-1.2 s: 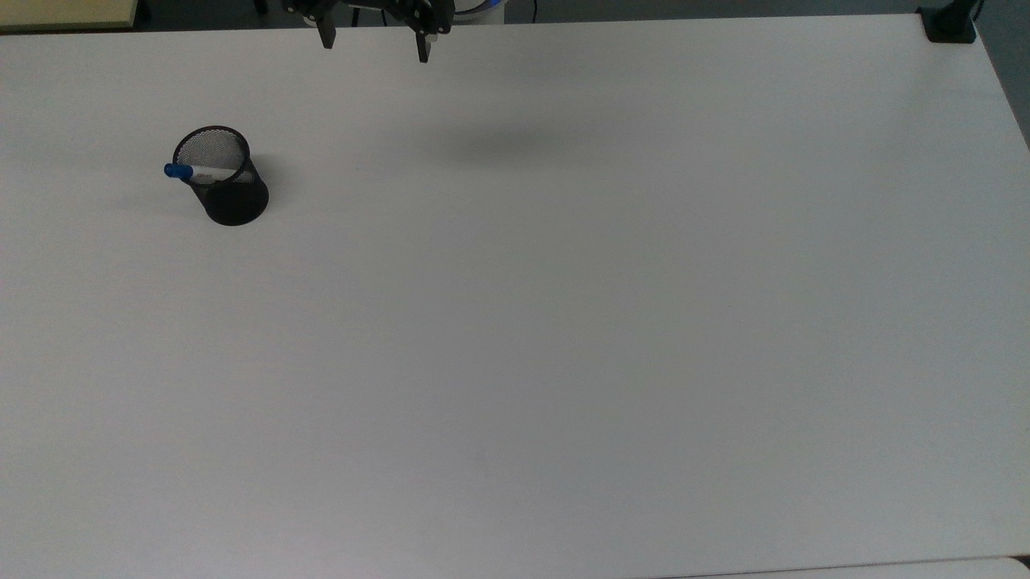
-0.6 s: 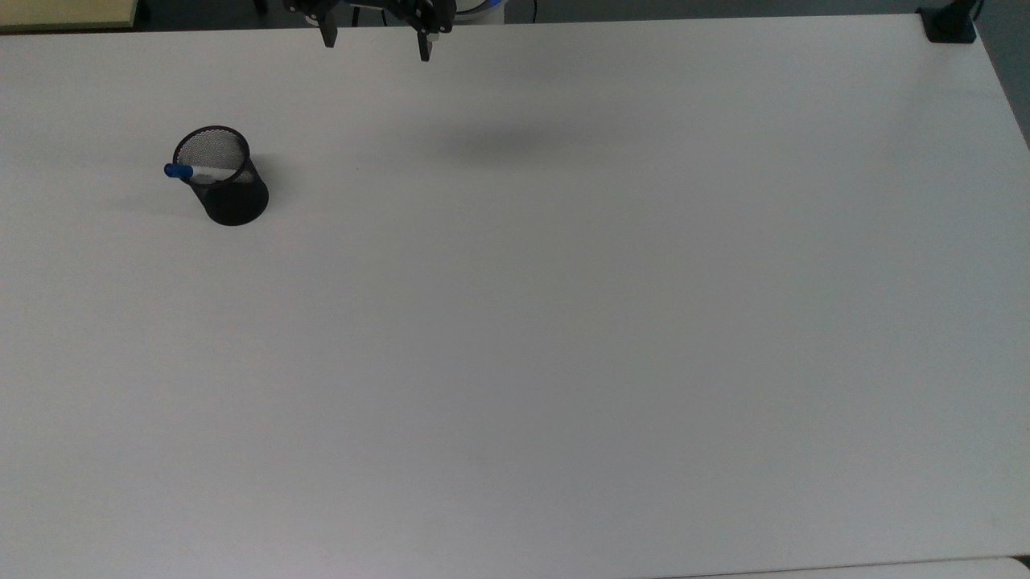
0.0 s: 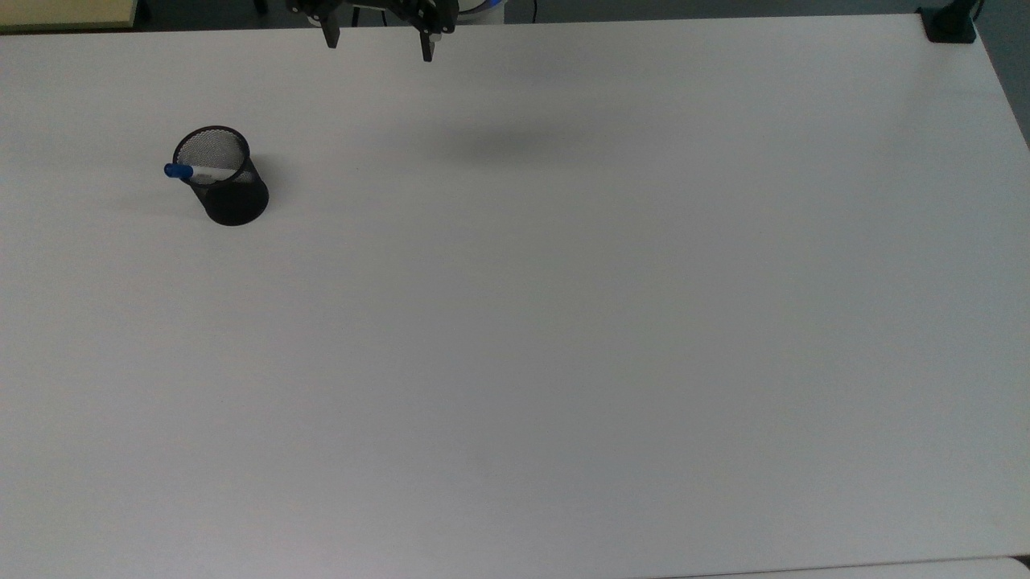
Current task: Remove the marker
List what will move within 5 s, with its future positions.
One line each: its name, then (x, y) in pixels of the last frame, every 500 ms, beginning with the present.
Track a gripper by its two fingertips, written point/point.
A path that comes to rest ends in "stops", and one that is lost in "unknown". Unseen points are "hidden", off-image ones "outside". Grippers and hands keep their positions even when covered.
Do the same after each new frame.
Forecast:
white marker with blue cap: (208, 174) (208, 174) (208, 174) (208, 174) (208, 174) (208, 174) (208, 174) (207, 172) (208, 157) (248, 142) (299, 138)
gripper: (339, 45)/(426, 57) (330, 49)/(416, 63) (262, 96)/(343, 114) (195, 137)/(270, 159) (126, 135)/(184, 159) (142, 168)/(187, 187) (159, 178)/(186, 189) (168, 183)/(179, 188) (160, 172)/(171, 177) (185, 139)/(199, 142) (340, 163)/(354, 165)

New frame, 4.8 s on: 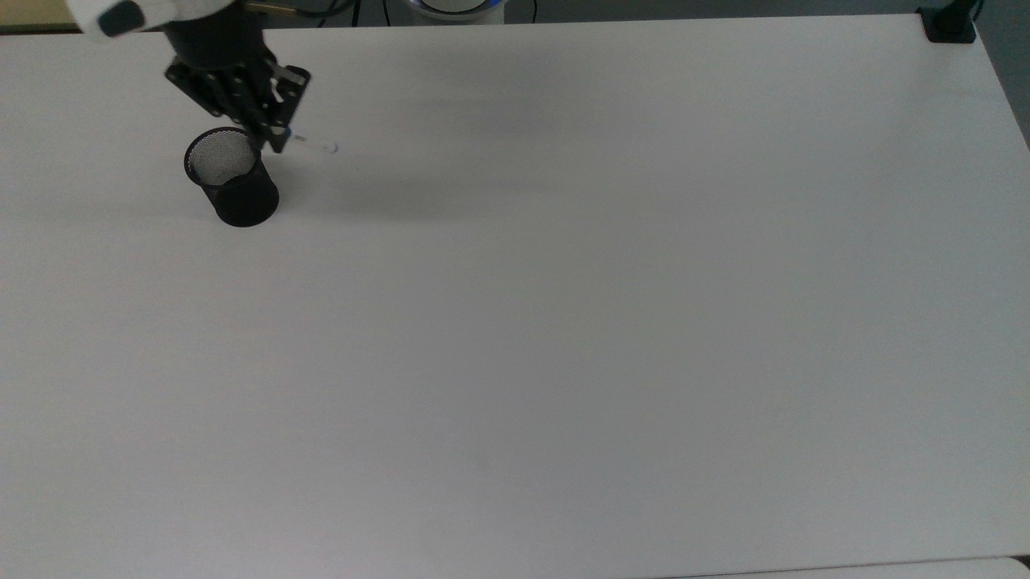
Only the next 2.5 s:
white marker with blue cap: (299, 138) hidden hidden (402, 224) (361, 220) (338, 219)
gripper: (263, 145)/(277, 148) (419, 205)/(432, 205) (437, 262)/(463, 264) (419, 267)/(474, 274) (379, 156)/(461, 170) (335, 37)/(423, 53)

